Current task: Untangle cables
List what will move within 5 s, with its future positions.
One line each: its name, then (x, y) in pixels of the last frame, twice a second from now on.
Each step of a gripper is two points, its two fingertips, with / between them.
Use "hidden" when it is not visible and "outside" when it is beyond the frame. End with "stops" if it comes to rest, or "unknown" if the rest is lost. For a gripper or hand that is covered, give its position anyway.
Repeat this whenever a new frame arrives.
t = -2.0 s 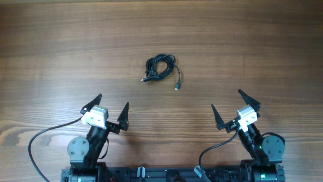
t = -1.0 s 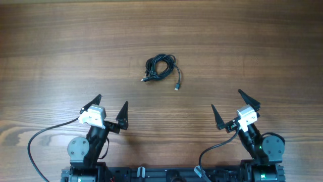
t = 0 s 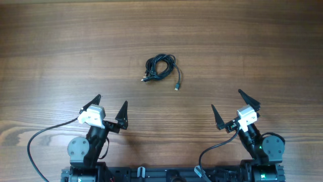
black cable bundle: (161, 68) (161, 68) (161, 68) (161, 68) (161, 68) (161, 68) (161, 68) (161, 68) (161, 68) (162, 68) (168, 49)
robot's left gripper: (101, 95)/(125, 101) (101, 95)/(125, 101) (101, 95)/(125, 101) (99, 89)/(124, 94) (101, 58)/(126, 56) (125, 57)/(142, 55) (125, 57)/(143, 53) (129, 60)/(145, 54) (141, 64)/(150, 61) (149, 65)/(151, 65) (156, 42)/(157, 42)
robot's right gripper: (213, 105)/(238, 90) (213, 105)/(238, 90) (213, 105)/(238, 90) (213, 105)/(238, 90) (213, 105)/(238, 90) (213, 105)/(238, 90) (213, 105)/(238, 90) (213, 105)/(238, 90) (213, 104)/(238, 91) (213, 104)/(237, 91) (208, 84)/(226, 69)

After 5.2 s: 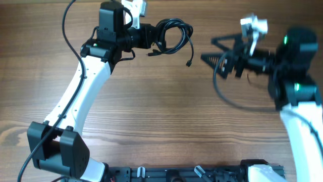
black cable bundle: (172, 37) (172, 36) (174, 35) (180, 38) (182, 38) (186, 38) (177, 43) (173, 55) (172, 58) (169, 60) (169, 59)
robot's left gripper: (158, 31)/(159, 31) (158, 31)/(158, 31) (159, 33)/(160, 33) (167, 35)/(168, 35) (171, 31)/(172, 31) (165, 36)/(166, 36) (160, 40)/(165, 38) (165, 38)/(171, 38) (152, 52)/(158, 51) (157, 59)/(164, 59) (150, 61)/(156, 61)
robot's right gripper: (202, 57)/(212, 41) (191, 38)/(190, 34) (197, 30)/(211, 25) (168, 38)/(175, 39) (171, 38)/(173, 38) (188, 32)/(190, 32) (184, 34)/(185, 34) (181, 39)/(182, 39) stops

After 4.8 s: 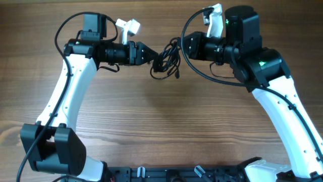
black cable bundle: (167, 59) (171, 58) (169, 57) (168, 55) (165, 50) (163, 47) (159, 47) (161, 47) (160, 47) (158, 49) (162, 48)
robot's left gripper: (151, 56)/(158, 56) (155, 64)/(162, 64) (151, 59)/(159, 59) (153, 63)/(162, 64) (159, 58)/(162, 59) (162, 57)/(162, 57) (150, 51)/(150, 51) (159, 52)/(159, 52) (156, 51)/(157, 51) (155, 51)/(155, 51) (159, 51)/(159, 51)
robot's right gripper: (179, 42)/(180, 42) (178, 38)/(179, 39) (179, 39)/(180, 39) (175, 38)/(176, 39) (172, 37)/(173, 37) (172, 38)/(177, 40) (170, 45)/(176, 43) (163, 49)/(167, 47) (160, 47)/(160, 47) (170, 42)/(170, 42) (162, 55)/(168, 51)

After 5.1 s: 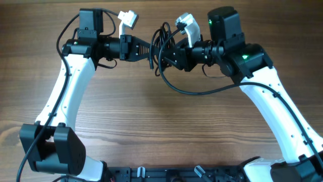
black cable bundle: (163, 48) (160, 48) (177, 48) (177, 49) (184, 60) (182, 78) (182, 79) (182, 79) (181, 84) (174, 54) (177, 44)
robot's left gripper: (159, 51)/(159, 51) (158, 47)/(158, 47) (155, 50)/(155, 50) (156, 63)/(156, 63) (147, 62)/(147, 62) (146, 71)/(162, 64) (179, 77)/(191, 80) (199, 80)/(208, 84) (201, 90)/(206, 93) (192, 50)/(192, 50) (189, 44)/(189, 44)
robot's right gripper: (162, 56)/(167, 51) (157, 52)/(157, 52) (181, 46)/(181, 46) (196, 24)/(197, 24) (222, 66)/(222, 67) (207, 66)/(227, 68) (224, 56)/(245, 63) (231, 55)/(251, 63) (231, 55)/(251, 63) (215, 52)/(230, 56) (207, 33)/(221, 32)

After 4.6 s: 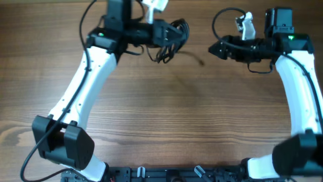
black cable bundle: (172, 42) (178, 45) (185, 47) (185, 44) (184, 43) (193, 46) (195, 51) (179, 67) (155, 86) stops
robot's left gripper: (184, 37)/(185, 37) (194, 46)/(194, 46) (202, 25)/(202, 25) (198, 20)/(198, 20) (200, 22)/(200, 21) (191, 36)/(191, 36) (148, 51)/(148, 51) (127, 42)/(128, 41) (136, 52)/(144, 48) (133, 84)/(143, 80) (138, 83)/(139, 83)
robot's right gripper: (209, 49)/(224, 51) (207, 35)/(221, 34) (203, 41)/(217, 37) (197, 32)/(213, 31) (192, 34)/(206, 34) (218, 31)/(219, 31) (248, 50)/(248, 50) (211, 60)/(212, 60) (208, 61)/(225, 65) stops

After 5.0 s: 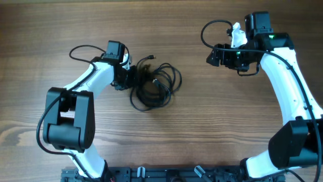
black cable bundle: (155, 85) (173, 76) (191, 67) (186, 80) (176, 85) (171, 77) (171, 77) (171, 77) (176, 68) (193, 53) (231, 38)
robot's left gripper: (138, 83)/(139, 83) (155, 1)/(155, 1) outside (151, 8)/(151, 8) (115, 40)/(115, 40) (115, 41)/(115, 41) (115, 41)/(115, 41) (115, 41)/(115, 41) (115, 42)/(115, 42) (80, 42)/(80, 42) (44, 52)/(44, 52)
robot's right gripper: (208, 60)/(225, 64) (201, 51)/(218, 47) (186, 40)/(202, 31) (216, 31)/(216, 31) (210, 57)/(210, 57) (174, 71)/(189, 71) (190, 76)/(203, 76) (190, 72)/(200, 71) (191, 77)/(196, 76) (242, 23)/(242, 23) (315, 14)/(316, 15)

